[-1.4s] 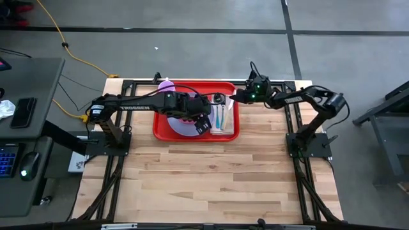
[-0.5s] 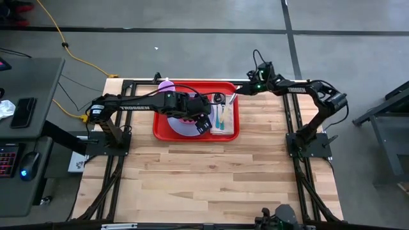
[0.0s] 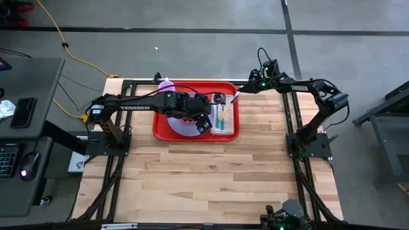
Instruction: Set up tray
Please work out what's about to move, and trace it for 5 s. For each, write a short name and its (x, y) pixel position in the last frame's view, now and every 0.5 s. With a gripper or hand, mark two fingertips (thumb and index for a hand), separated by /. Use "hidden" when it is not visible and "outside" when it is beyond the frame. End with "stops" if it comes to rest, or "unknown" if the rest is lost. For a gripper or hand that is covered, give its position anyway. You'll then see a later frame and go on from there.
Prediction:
robot's left gripper: (198, 109)/(206, 118) (199, 109)/(206, 118) (201, 102)/(208, 112) (216, 93)/(222, 101) (224, 99)/(230, 107) (226, 102)/(231, 110) (224, 102)/(230, 110) (224, 102)/(230, 110) (224, 104)/(230, 112) (226, 105)/(229, 109) (228, 108)/(228, 108)

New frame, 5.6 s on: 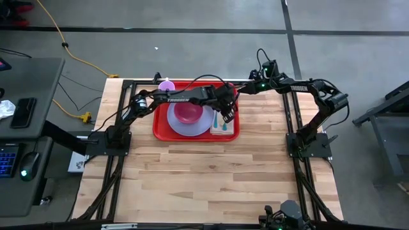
robot's left gripper: (229, 108)/(230, 111) (229, 108)/(230, 111) (229, 108)/(230, 111) (229, 107)/(231, 110) (228, 106)/(233, 112) (227, 103)/(232, 108) (229, 103)/(231, 107) (230, 105)/(231, 107) (230, 104)/(231, 105) (231, 103)/(232, 103) (234, 102)/(234, 103)

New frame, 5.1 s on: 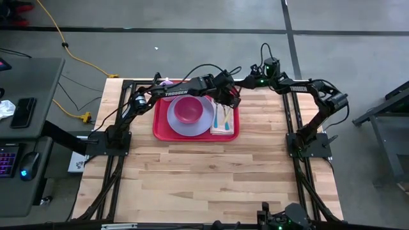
knife with yellow handle: (230, 106) (231, 107) (231, 103) (233, 104) (232, 103) (232, 102) (234, 100) (236, 98) stops
robot's left gripper: (234, 103)/(234, 103) (234, 102)/(234, 102) (232, 99)/(232, 99) (233, 97)/(233, 97) (232, 97)/(232, 97) (231, 95)/(232, 95) (233, 94)/(234, 94) (237, 92)/(237, 92) stops
robot's right gripper: (234, 83)/(235, 84) (238, 75)/(239, 75) (243, 66)/(243, 66) (244, 65)/(244, 65) (243, 74)/(242, 75) (244, 88)/(243, 89) (239, 99)/(239, 99) (236, 99)/(238, 99) (234, 98)/(235, 98) (234, 96)/(234, 96) (233, 95)/(233, 95)

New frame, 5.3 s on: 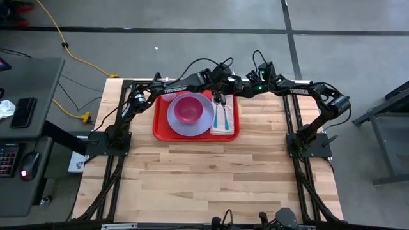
knife with yellow handle: (238, 96) (238, 96) (238, 96) (238, 96) (238, 95) (237, 96) (234, 101) (232, 107) (233, 109) stops
hand on the left: outside outside outside outside outside outside outside (198, 219)/(179, 220) (191, 221)/(171, 224) stops
robot's left gripper: (237, 91)/(237, 91) (237, 91)/(237, 91) (236, 91)/(238, 91) (234, 89)/(239, 88) (236, 85)/(241, 84) (230, 79)/(235, 78) (217, 69)/(223, 69) (204, 61)/(210, 62) (199, 53)/(205, 55) stops
robot's right gripper: (233, 94)/(233, 94) (233, 94)/(233, 94) (233, 94)/(233, 94) (233, 94)/(233, 94) (233, 93)/(234, 93) (234, 93)/(234, 93) (231, 103)/(231, 103) (228, 109)/(228, 109) stops

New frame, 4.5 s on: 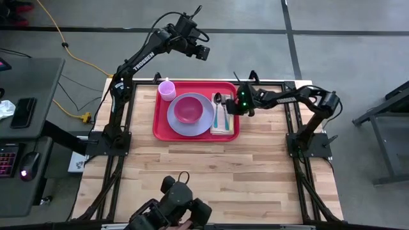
robot's left gripper: (198, 52)/(205, 54) (199, 50)/(206, 53) (199, 51)/(206, 53) (199, 50)/(206, 53) (199, 50)/(206, 53) (199, 51)/(206, 53) (199, 51)/(206, 53) (199, 51)/(206, 53) (187, 49)/(192, 53) (172, 48)/(178, 53) (161, 49)/(167, 55)
robot's right gripper: (227, 113)/(228, 114) (228, 112)/(228, 112) (226, 112)/(227, 113) (226, 111)/(227, 112) (226, 112)/(228, 112) (227, 111)/(228, 112) (228, 110)/(229, 110) (231, 105)/(232, 105) (238, 87)/(239, 87) (252, 73)/(253, 73) (267, 71)/(268, 71)

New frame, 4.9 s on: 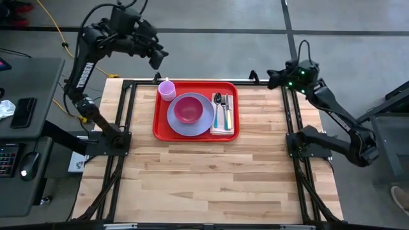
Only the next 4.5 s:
robot's left gripper: (163, 48)/(168, 54) (159, 64)/(164, 70) (150, 82)/(153, 88) (157, 88)/(160, 93) (163, 101)/(166, 106) (152, 104)/(156, 109) (153, 107)/(156, 112) (156, 110)/(159, 116) (154, 115)/(156, 122) (157, 121)/(158, 128)
robot's right gripper: (266, 71)/(267, 70) (275, 75)/(275, 74) (275, 76)/(276, 75) (266, 81)/(266, 81) (268, 85)/(269, 84) (268, 94)/(269, 94) (262, 99)/(262, 98) (260, 100)/(261, 100) (256, 109)/(256, 108) (254, 116)/(254, 116)

